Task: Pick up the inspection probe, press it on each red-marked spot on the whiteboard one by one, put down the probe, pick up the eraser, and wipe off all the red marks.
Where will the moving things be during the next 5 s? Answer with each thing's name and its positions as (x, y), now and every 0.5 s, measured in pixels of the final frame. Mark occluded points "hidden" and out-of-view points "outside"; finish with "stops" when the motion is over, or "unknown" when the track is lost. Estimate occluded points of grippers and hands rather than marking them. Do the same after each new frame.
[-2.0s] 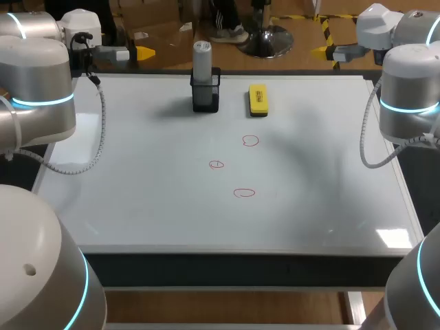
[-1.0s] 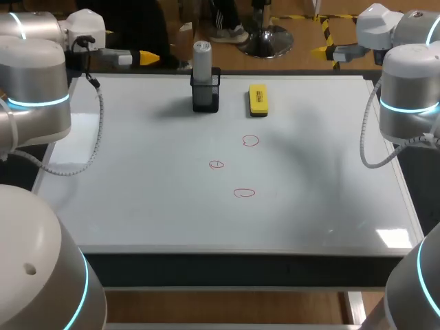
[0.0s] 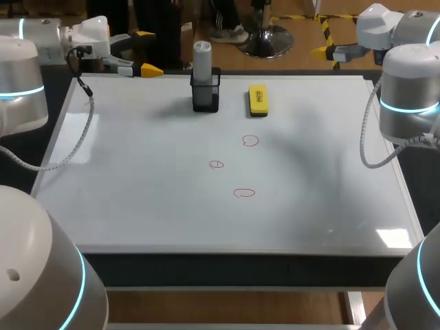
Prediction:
gray inspection probe: (202, 74) (202, 74) (202, 74) (202, 74) (202, 74) (203, 74) (204, 74) (204, 66) (203, 56) (203, 46) (197, 39)
robot's left gripper: (158, 51) (173, 54) (187, 58) (200, 59) (210, 58) (211, 60) (211, 58) (213, 48) (211, 36) (211, 24) (204, 15)

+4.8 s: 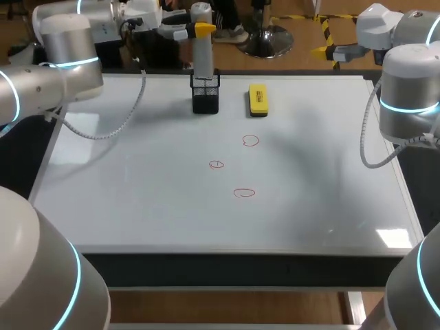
gray inspection probe: (202, 41) (188, 36) (167, 44) (147, 56) (132, 65) (129, 68) stops
robot's left gripper: (209, 19) (195, 14) (174, 22) (150, 33) (138, 44) (133, 49) stops
robot's right gripper: (333, 37) (333, 37) (333, 37) (333, 37) (333, 37) (333, 37) (322, 46) (315, 53) (310, 52) (302, 50) (300, 50)

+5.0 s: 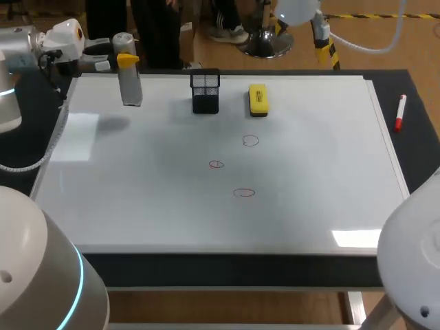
yellow whiteboard eraser: (258, 100) (258, 100) (258, 100) (258, 100) (258, 100) (258, 100) (258, 100) (258, 100) (261, 99) (276, 104) (298, 114)
robot's right gripper: (300, 50) (292, 70) (280, 86) (272, 93) (268, 93) (265, 91) (261, 95) (261, 100) (260, 98) (272, 94) (300, 104)

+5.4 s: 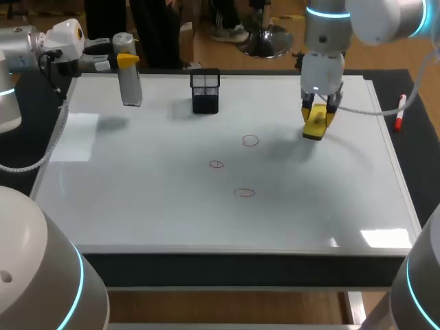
gray inspection probe: (128, 69) (128, 69) (128, 69) (128, 69) (143, 84) (161, 99) (181, 112) (202, 126) (214, 132) (218, 133) (219, 134)
yellow whiteboard eraser: (316, 122) (330, 133) (333, 137) stops
robot's left gripper: (133, 49) (133, 49) (133, 49) (133, 49) (144, 61) (169, 81) (198, 98) (214, 107) (224, 111) (228, 114) (228, 116)
robot's right gripper: (318, 120) (331, 132) (335, 135) stops

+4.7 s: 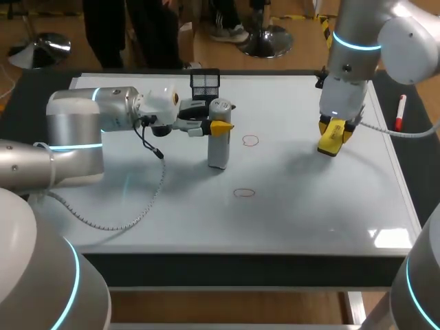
gray inspection probe: (219, 133) (219, 134) (219, 134) (205, 135) (190, 136) (168, 143) (143, 152) (125, 154) (122, 154) stops
yellow whiteboard eraser: (333, 137) (333, 137) (333, 137) (333, 137) (333, 137) (333, 137) (333, 137) (333, 137) (316, 137) (273, 140) (243, 145)
robot's left gripper: (228, 114) (229, 116) (229, 116) (226, 113) (203, 114) (175, 122) (145, 131) (126, 132) stops
robot's right gripper: (335, 135) (335, 135) (335, 135) (335, 135) (335, 135) (335, 135) (335, 135) (335, 135) (325, 135) (273, 137) (234, 141)

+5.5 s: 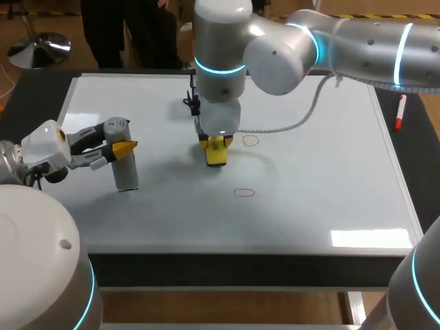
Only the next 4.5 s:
yellow whiteboard eraser: (216, 149) (207, 156) (213, 156) (220, 157) (232, 155) (247, 146) (285, 139) (328, 142) (348, 146) (352, 147)
robot's right gripper: (216, 146) (207, 153) (211, 155) (221, 154) (233, 155) (245, 143) (289, 135) (332, 140) (351, 145) (353, 146)

